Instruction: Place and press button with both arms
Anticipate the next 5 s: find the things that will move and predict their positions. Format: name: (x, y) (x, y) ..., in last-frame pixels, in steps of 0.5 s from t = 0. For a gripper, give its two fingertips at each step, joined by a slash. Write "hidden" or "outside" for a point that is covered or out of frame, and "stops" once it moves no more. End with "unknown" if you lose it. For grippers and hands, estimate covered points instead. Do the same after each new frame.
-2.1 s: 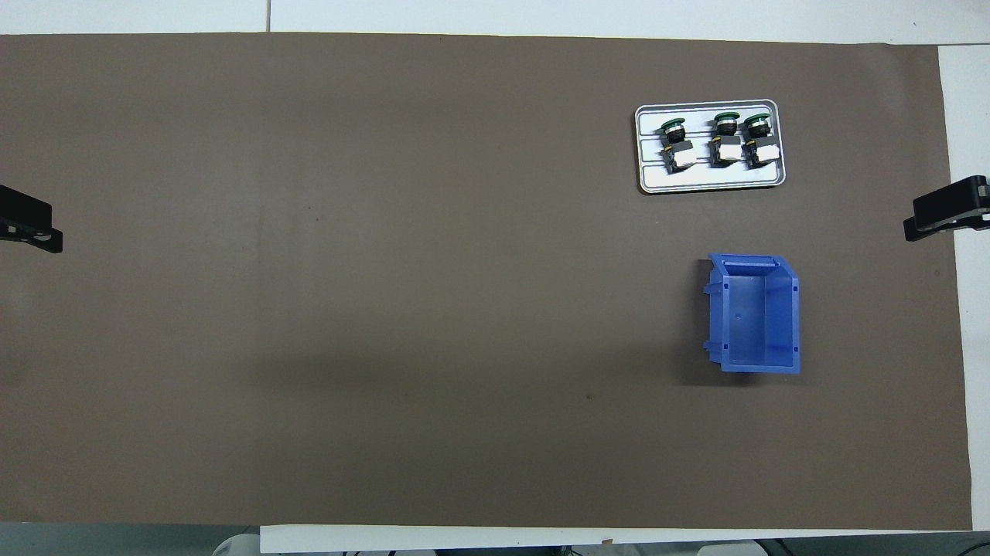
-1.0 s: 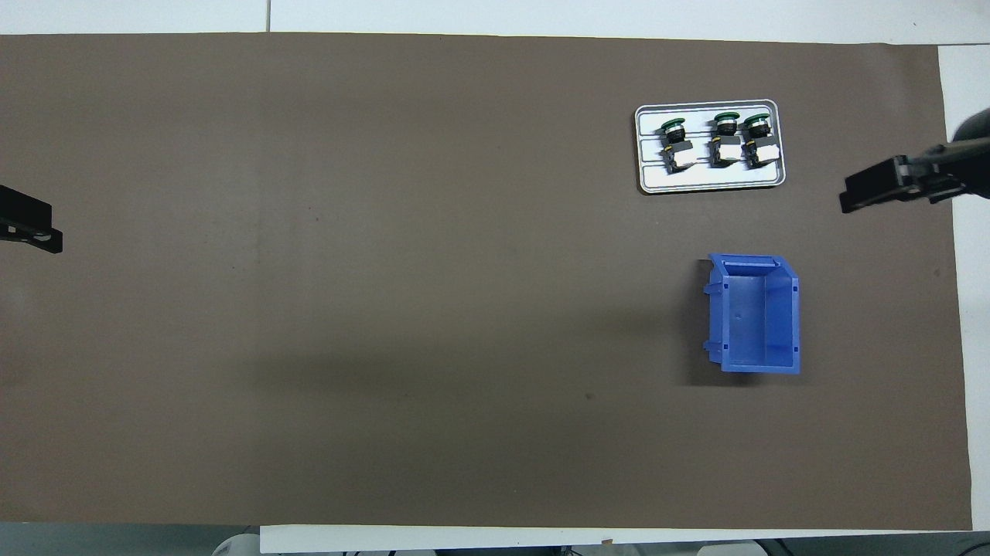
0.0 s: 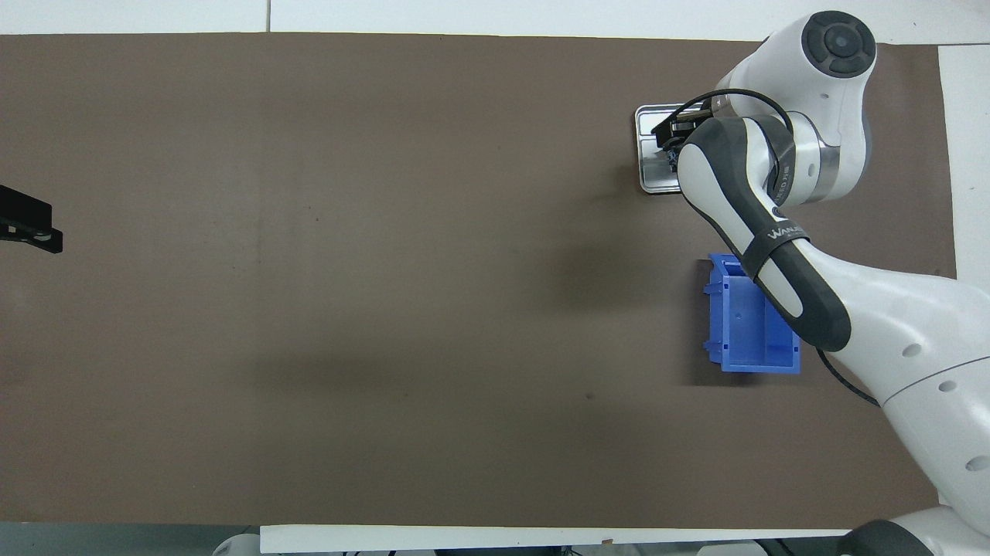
robot's right gripper: (711, 138)/(663, 144) (699, 149)/(658, 155) (683, 156)/(660, 160) (690, 156)/(666, 160) (626, 205)/(599, 202) (520, 280)/(499, 263) (498, 286)/(483, 265) (498, 286)/(483, 265) (494, 282)/(481, 259) (483, 262)/(475, 239) (485, 273)/(484, 250)

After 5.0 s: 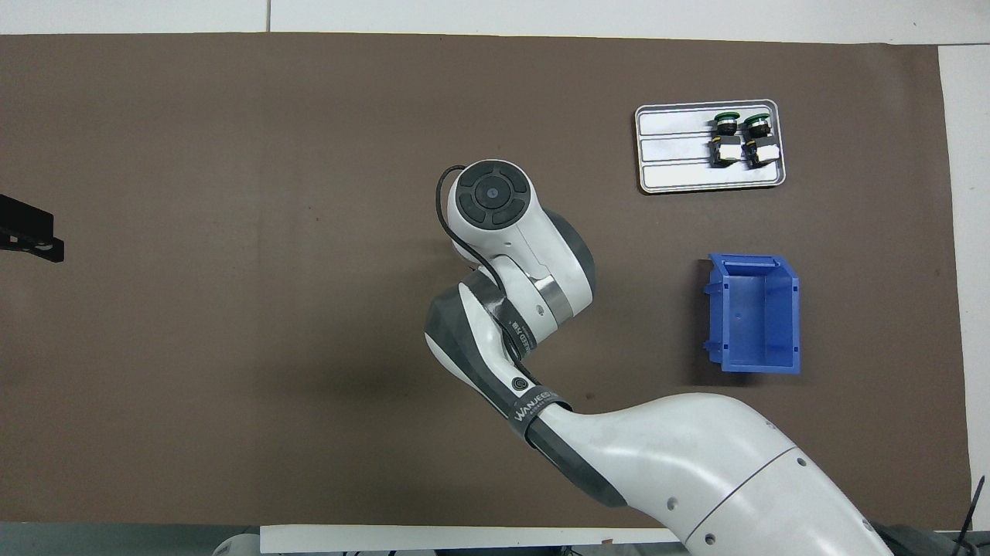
robot's left gripper: (49, 252)/outside (49, 252)/outside (51, 250)/outside (138, 232)/(53, 275) (273, 237)/(216, 295) (397, 241)/(367, 305) (483, 262)/(470, 322) (501, 243)/(495, 298) (505, 239)/(501, 292) (509, 242)/(506, 287) (509, 256)/(507, 274)
robot's right gripper: (484, 272)/(483, 249) (490, 285)/(490, 254) (549, 235)/(538, 173) (801, 229)/(748, 168) (988, 261)/(904, 228) outside/(910, 248) outside/(914, 247) outside/(903, 248) stops

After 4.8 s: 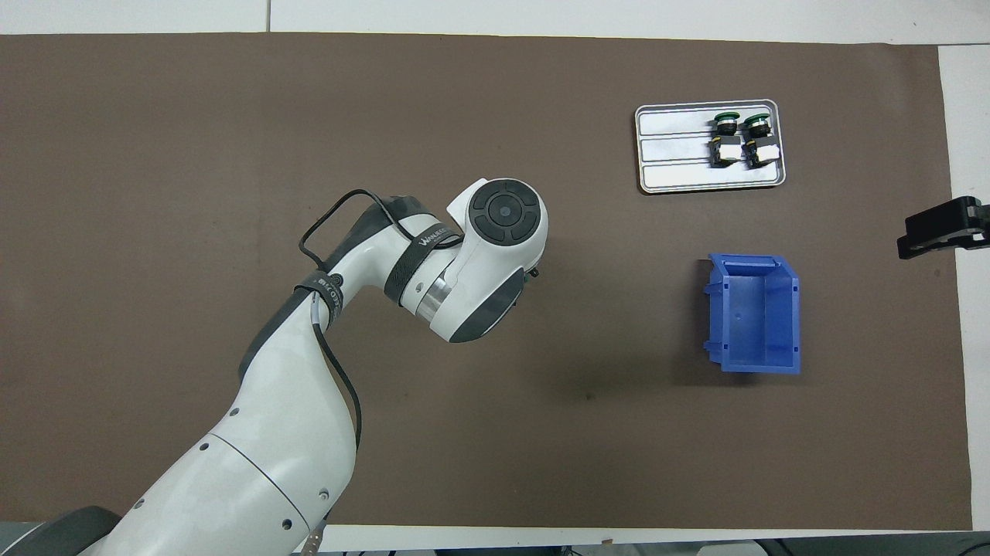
green push button: hidden hidden hidden hidden (480, 235) (474, 243) (465, 255) (458, 264) (454, 271) (452, 276) (448, 276)
robot's left gripper: (508, 248)/(506, 282) (509, 256)/(507, 274) (495, 229)/(494, 248) (469, 214)/(469, 234) (478, 222)/(478, 243) (472, 229)/(474, 249) (458, 239)/(459, 260) (456, 253)/(458, 273) (453, 258)/(455, 277) (452, 263)/(454, 282) (445, 253)/(450, 286)

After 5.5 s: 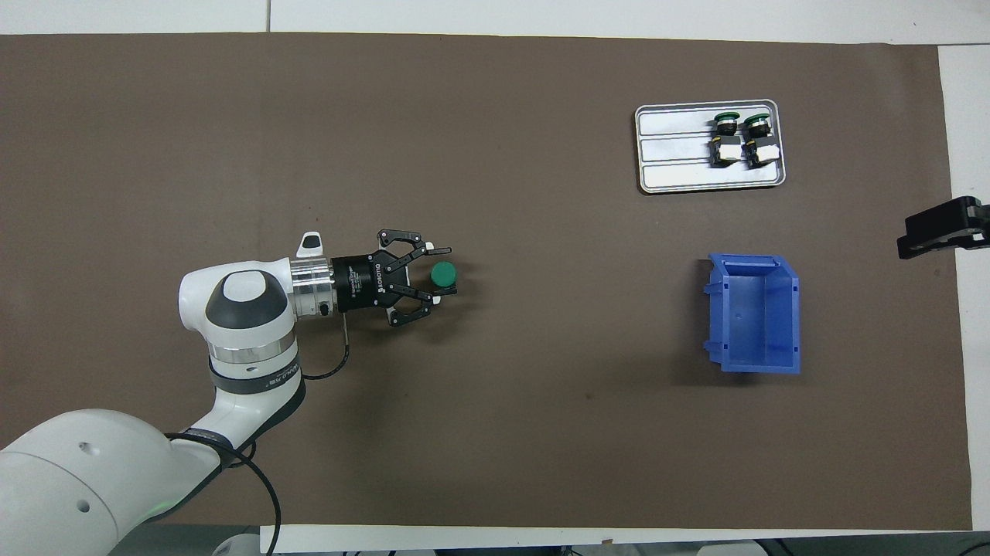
robot's left gripper: (444, 249)/(449, 286) (445, 241)/(452, 281) (443, 258)/(442, 274) (447, 263)/(445, 267) (441, 269)/(440, 270) (437, 272)/(437, 273) (438, 269)/(437, 270) (431, 263)/(430, 264) (355, 243)/(349, 251) (250, 229)/(229, 252) (161, 221)/(104, 264)
robot's right gripper: outside/(903, 248) (950, 245)/(864, 248) (799, 227)/(722, 237) (737, 228)/(667, 237) (739, 229)/(669, 237) (739, 231)/(669, 239) (738, 232)/(669, 240) (738, 233)/(668, 241) (699, 235)/(629, 240) (511, 268)/(446, 270) (471, 256)/(415, 261)

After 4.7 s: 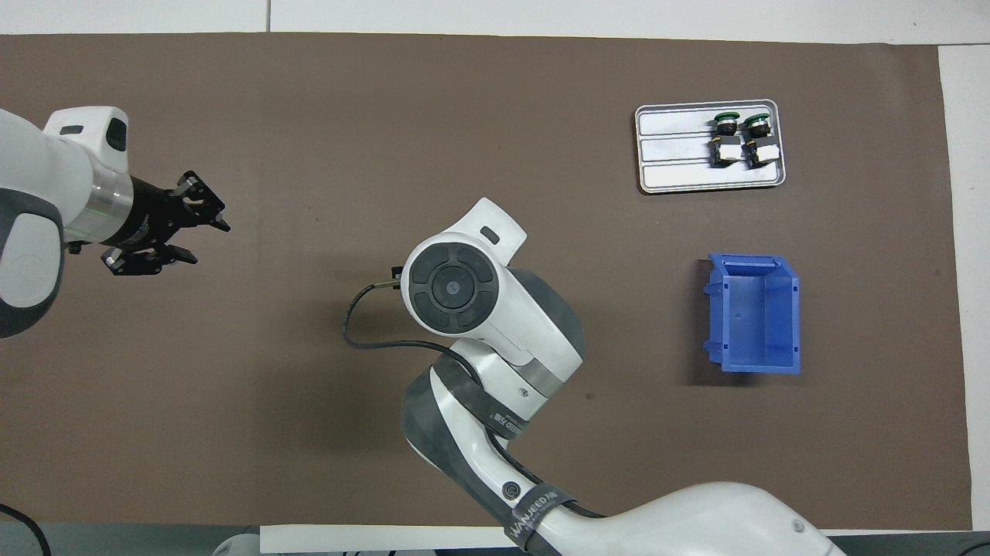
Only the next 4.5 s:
robot's left gripper: (219, 225)/(190, 254) (110, 231)/(42, 269) (25, 234)/outside outside (12, 223)/outside (41, 222)/outside (63, 226)/outside stops
robot's right gripper: (482, 267)/(421, 271) (467, 262)/(413, 268) (456, 274)/(425, 278) (513, 219)/(491, 221) (724, 241)/(701, 244) (773, 283)/(751, 285) (756, 292)/(736, 293) (779, 284)/(727, 289) (853, 255)/(787, 259) outside/(919, 249)

